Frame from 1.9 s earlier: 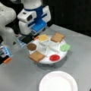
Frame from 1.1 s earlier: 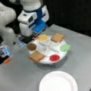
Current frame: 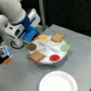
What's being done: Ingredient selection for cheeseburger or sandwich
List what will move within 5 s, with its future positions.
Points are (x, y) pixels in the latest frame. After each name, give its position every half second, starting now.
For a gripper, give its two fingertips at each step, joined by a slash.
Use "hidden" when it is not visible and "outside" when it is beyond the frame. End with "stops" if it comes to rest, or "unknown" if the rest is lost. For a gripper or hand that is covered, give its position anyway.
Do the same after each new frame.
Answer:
gripper: (28, 43)/(36, 32) (26, 47)/(33, 36) (23, 51)/(31, 40) (26, 51)/(33, 40) (25, 55)/(32, 43) (28, 57)/(33, 45) (29, 59)/(34, 47) (31, 61)/(35, 48) (31, 62)/(34, 50) (31, 63)/(35, 52) (32, 63)/(36, 52)

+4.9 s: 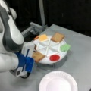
gripper: (32, 63)/(36, 52) (33, 62)/(36, 51) (34, 62)/(37, 51) (34, 61)/(37, 51) (35, 61)/(37, 50) (35, 61)/(37, 50) (34, 61)/(37, 50) (34, 61)/(37, 50) (34, 60)/(37, 51) (35, 57)/(36, 54) (36, 56)/(36, 55)

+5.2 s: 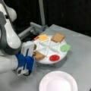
slice of bread: (37, 55) (35, 50) (37, 43) (41, 51) (45, 59) (49, 66) (52, 70) (54, 74) (56, 78) (57, 81) (58, 83)
gripper: (35, 56)/(35, 55) (32, 51)/(33, 49) (35, 43)/(35, 42) (43, 46)/(44, 44) (44, 58)/(45, 57) (47, 65)/(48, 63) (49, 69)/(50, 68) (52, 76)/(52, 74) (54, 78)/(54, 77) (56, 81)/(57, 80) (57, 83)/(57, 81)

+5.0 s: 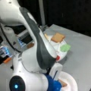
slice of bread: (58, 83) (58, 84) (59, 85) (59, 85) (58, 85) (58, 85) (58, 87) (57, 89) (58, 89) (58, 88) (58, 88)
gripper: (57, 83)/(57, 81) (57, 84)/(57, 82) (57, 84)/(57, 83) (57, 84)/(57, 83) (57, 84)/(58, 83) (57, 84)/(58, 83) (56, 85)/(57, 84) (56, 87)/(58, 82) (54, 89)/(59, 78) outside/(60, 81) outside/(61, 83)

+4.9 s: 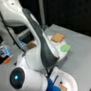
gripper: outside/(61, 84) (50, 86)/(59, 74) (45, 73)/(54, 61) (45, 58)/(54, 47) (51, 47)/(59, 37) (43, 43)/(52, 35) (41, 40)/(49, 33) (44, 42)/(52, 35) (46, 48)/(54, 41) (45, 49)/(53, 42) (45, 49)/(52, 42)

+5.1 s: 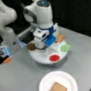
brown burger patty: (32, 47) (32, 47) (32, 47) (32, 47) (32, 47) (32, 48) (32, 52) (32, 52) (32, 53) (33, 53) (34, 55)
yellow cheese slice: hidden hidden hidden hidden hidden hidden (37, 41) (37, 41) (36, 41) (36, 42) (34, 43)
slice of bread: (58, 38) (58, 38) (58, 38) (58, 38) (58, 38) (57, 37) (52, 36) (51, 36) (50, 36) (49, 36) hidden
green lettuce leaf: (65, 48) (65, 48) (65, 48) (65, 48) (65, 48) (65, 47) (64, 43) (64, 43) (63, 42) (63, 42) (62, 40)
red tomato slice: (54, 58) (54, 58) (54, 58) (54, 58) (54, 58) (56, 57) (61, 55) (61, 54) (62, 54) (62, 53) (64, 51)
gripper: (45, 49)/(52, 42) (44, 50)/(52, 43) (45, 50)/(52, 43) (45, 50)/(52, 44) (45, 51)/(52, 44) (45, 50)/(51, 43) (46, 50)/(48, 43) (47, 50)/(48, 43) (47, 50)/(47, 43) (47, 50)/(47, 43) (49, 50)/(47, 43)

